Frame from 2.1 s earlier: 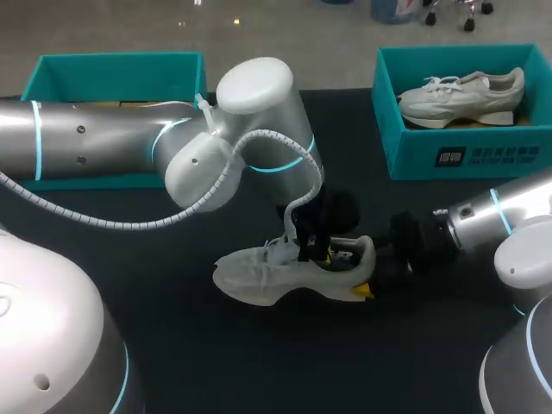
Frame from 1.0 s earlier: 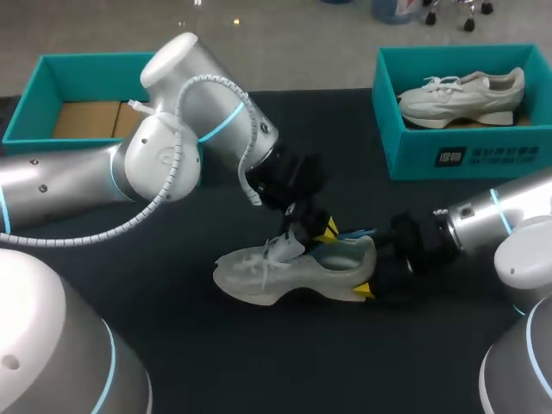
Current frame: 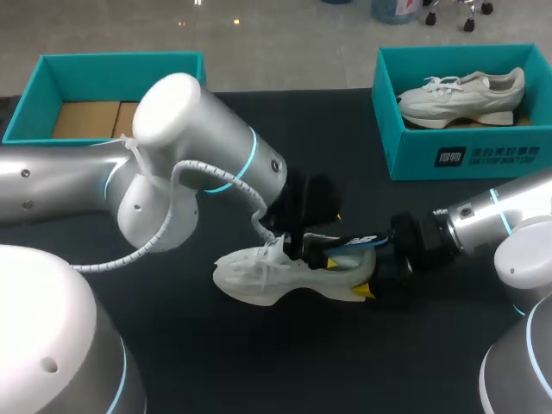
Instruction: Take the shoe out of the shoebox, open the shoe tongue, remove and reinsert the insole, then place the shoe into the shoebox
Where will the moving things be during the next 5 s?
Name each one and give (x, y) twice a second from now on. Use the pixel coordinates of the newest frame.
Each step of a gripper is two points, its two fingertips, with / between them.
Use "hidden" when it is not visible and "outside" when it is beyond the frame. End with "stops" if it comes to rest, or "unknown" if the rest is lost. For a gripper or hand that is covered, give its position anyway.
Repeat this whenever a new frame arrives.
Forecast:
blue and black insole: (319, 254) (320, 254) (321, 251) (324, 248) (344, 228) (363, 205) (368, 198) (374, 192) (378, 179) (379, 171) (393, 169)
robot's left gripper: (335, 223)/(332, 264) (327, 224)/(327, 261) (333, 240)/(333, 254) (337, 242)/(337, 244) (357, 215)/(357, 217) (373, 186)/(373, 188) (373, 179)/(372, 181) (374, 175)/(374, 177) (384, 164)/(384, 166) (380, 153)/(380, 155) (392, 145)/(392, 146)

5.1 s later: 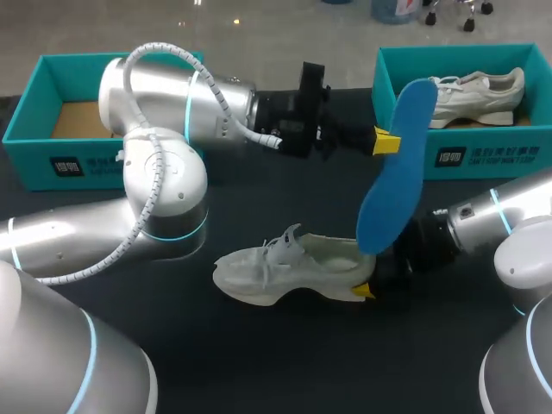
blue and black insole: (397, 168) (396, 165) (395, 163) (384, 159) (369, 155) (359, 153) stops
robot's left gripper: (395, 144)/(396, 145) (396, 143)/(397, 144) (396, 134)/(397, 134) (386, 121)/(386, 121) (368, 109)/(368, 109) (346, 114)/(346, 114) stops
robot's right gripper: (354, 292)/(350, 260) (354, 292)/(350, 260) (354, 292)/(350, 260) (354, 292)/(350, 260) (354, 292)/(350, 260) (354, 292)/(350, 260) (354, 292)/(350, 260) (354, 294)/(350, 259) (358, 280)/(356, 243) (365, 268)/(367, 231) (360, 262)/(361, 223)

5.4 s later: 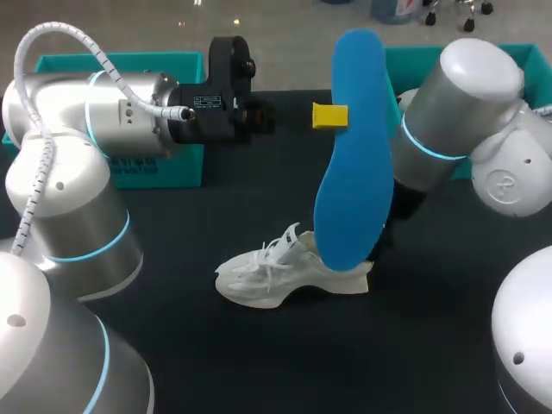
white sneaker: (296, 267) (296, 267) (296, 267) (296, 267) (296, 267) (296, 267) (298, 258) (300, 245) (303, 232) (310, 229) (317, 225)
robot's right gripper: (362, 260)/(362, 222) (361, 257)/(362, 220) (360, 257)/(361, 220) (352, 249)/(350, 211) (336, 251)/(332, 215) (326, 253)/(322, 236) (331, 245)/(331, 244) (336, 238)/(336, 237) (336, 235)/(337, 234) (343, 239)/(344, 239) (342, 244)/(344, 244)

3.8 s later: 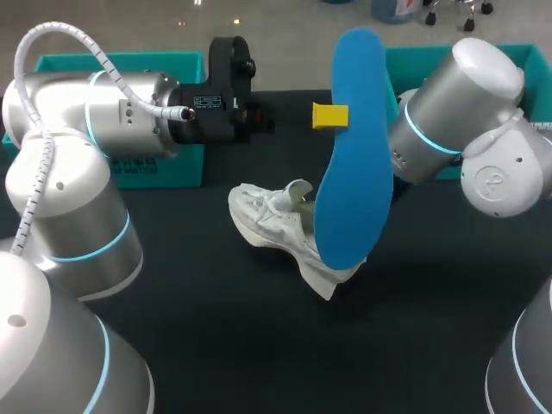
white sneaker: (300, 234) (307, 230) (314, 226) (320, 225) (317, 234) (315, 242) stops
robot's right gripper: (335, 236)/(336, 235) (344, 232)/(346, 232) (341, 243)/(342, 243) (343, 246)/(345, 247) (340, 252)/(342, 252) (333, 259)/(340, 260) (317, 235)/(353, 250) (331, 228)/(367, 248) (350, 184)/(377, 206) (380, 139)/(388, 174) (391, 117)/(392, 154)

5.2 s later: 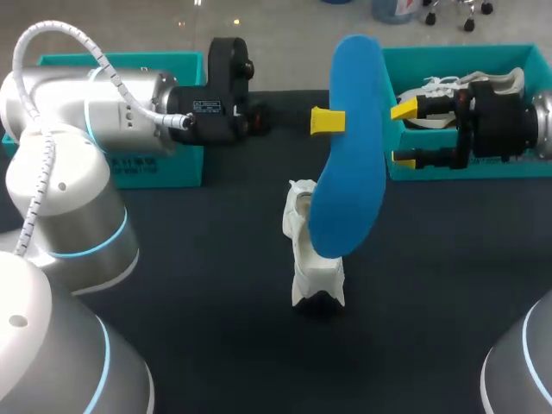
blue and black insole: (350, 150) (346, 142) (342, 133) (340, 128) (346, 131) (351, 135) (357, 138) (364, 139) (360, 151) (352, 159) (341, 166)
robot's left gripper: (342, 121)/(342, 121) (328, 124)/(328, 125) (322, 127)/(322, 129) (331, 124)/(331, 126) (320, 146)/(320, 148) (323, 151)/(322, 152) (348, 147)/(347, 148) (354, 154)/(353, 155) (347, 147)/(333, 169) (335, 125)/(297, 162) (327, 118)/(280, 147)
robot's right gripper: (391, 117)/(392, 155) (392, 118)/(392, 155) (391, 117)/(392, 154) (391, 117)/(392, 155) (391, 117)/(392, 155) (386, 112)/(391, 150) (373, 114)/(375, 138) (367, 122)/(367, 124) (361, 132)/(361, 135) (353, 140)/(354, 143) (343, 147)/(343, 149)

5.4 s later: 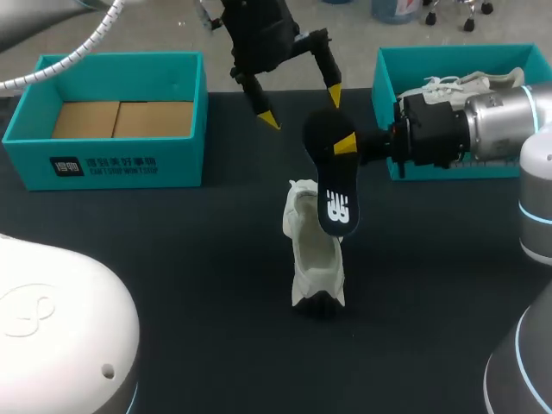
blue and black insole: (333, 172) (329, 175) (327, 177) (328, 176) (333, 171) (339, 164) (346, 158) (351, 152) (348, 151) (340, 155) (339, 155)
robot's left gripper: (333, 104)/(282, 124) (332, 102)/(278, 113) (340, 102)/(285, 110) (342, 100)/(288, 112) (329, 107)/(278, 127) (313, 106)/(269, 135) (305, 104)/(273, 137) (300, 104)/(280, 137) (308, 114)/(298, 147) (324, 120)/(322, 136) (335, 130)/(334, 136)
robot's right gripper: (334, 152)/(335, 154) (330, 157)/(330, 159) (327, 157)/(328, 159) (328, 157)/(328, 158) (332, 152)/(333, 154) (341, 143)/(341, 145) (350, 136)/(349, 138) (353, 133)/(353, 136) (351, 129)/(351, 131) (342, 137)/(341, 140) (341, 138)/(341, 141)

